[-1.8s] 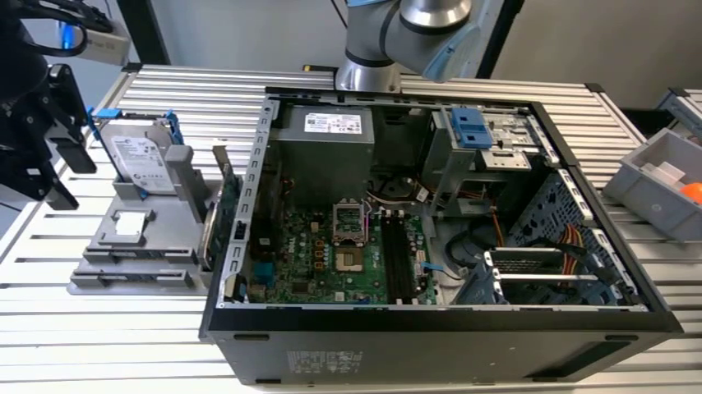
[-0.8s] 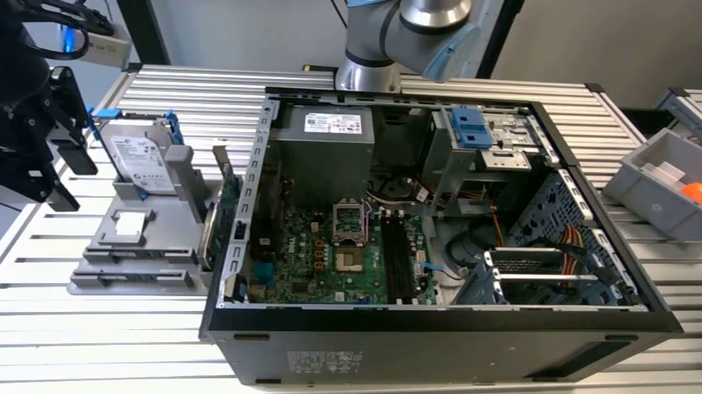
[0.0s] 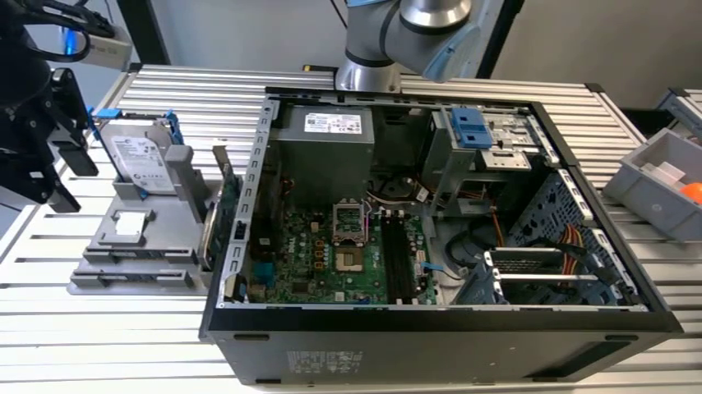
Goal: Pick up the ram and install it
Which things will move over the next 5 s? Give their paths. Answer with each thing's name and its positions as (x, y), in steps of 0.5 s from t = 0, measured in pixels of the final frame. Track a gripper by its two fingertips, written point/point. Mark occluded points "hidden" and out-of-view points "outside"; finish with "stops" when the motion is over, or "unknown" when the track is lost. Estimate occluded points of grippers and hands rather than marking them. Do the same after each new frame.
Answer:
gripper: (90, 152)/(56, 217) (90, 152)/(57, 218) (90, 153)/(57, 218) (91, 155)/(58, 220) (93, 156)/(60, 222) (94, 158)/(61, 223) (94, 159)/(62, 225) (95, 161)/(63, 226) stops

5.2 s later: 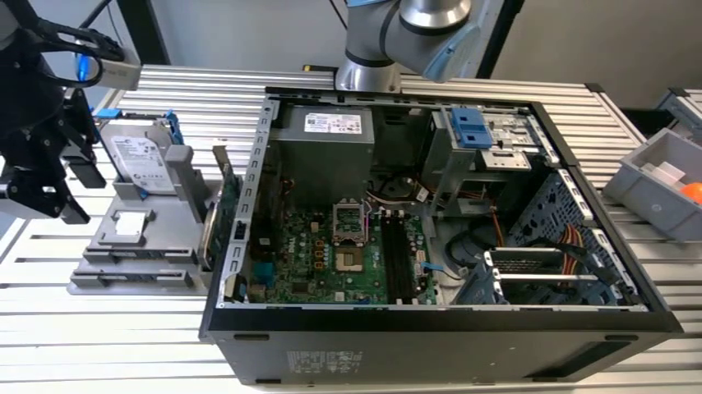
gripper: (98, 165)/(67, 229) (98, 165)/(67, 230) (99, 166)/(68, 231) (100, 168)/(69, 232) (100, 169)/(70, 233) (101, 170)/(71, 235) (102, 171)/(72, 235) (102, 172)/(73, 236) (103, 173)/(74, 237) stops

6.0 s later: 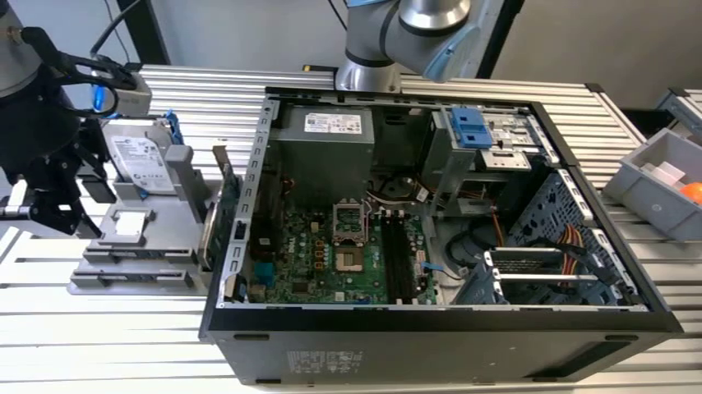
gripper: (108, 181)/(80, 245) (109, 183)/(81, 247) (110, 184)/(82, 248) (110, 185)/(83, 248) (111, 186)/(84, 249) (111, 187)/(84, 250) (112, 188)/(86, 251) (113, 190)/(87, 253) stops

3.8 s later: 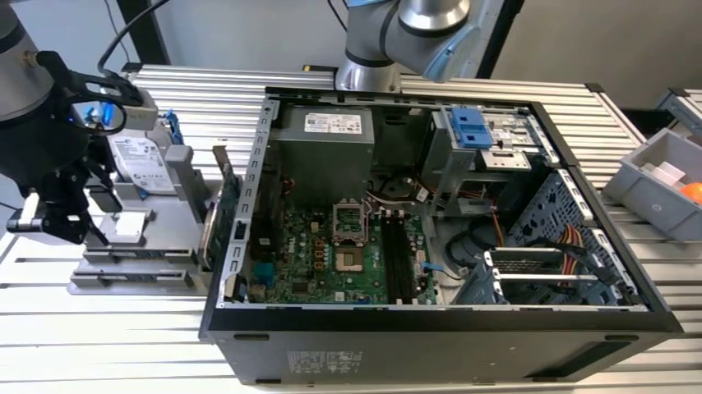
gripper: (114, 191)/(87, 254) (114, 192)/(88, 255) (115, 193)/(89, 256) (116, 194)/(90, 256) (116, 194)/(90, 257) (116, 195)/(91, 257) (117, 196)/(92, 259) (119, 198)/(93, 261) (124, 203)/(95, 264) stops

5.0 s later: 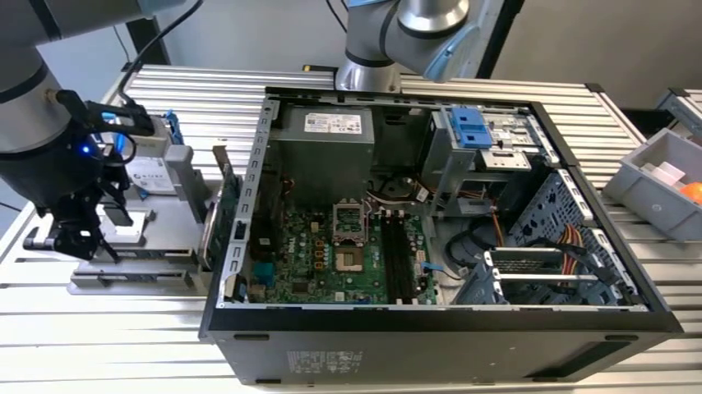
gripper: (126, 206)/(96, 267) (126, 206)/(96, 267) (127, 207)/(98, 268) (129, 208)/(100, 269) (132, 211)/(104, 272) (134, 214)/(107, 274) stops

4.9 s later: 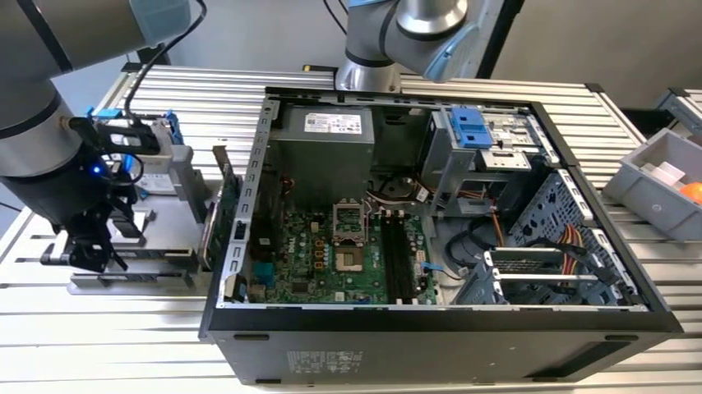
gripper: (134, 219)/(108, 279) (135, 220)/(108, 279) (135, 220)/(109, 280) (136, 221)/(110, 281) (136, 223)/(111, 282) (136, 226)/(110, 285) (135, 232)/(109, 293) (137, 236)/(111, 296) (138, 239)/(113, 300) stops

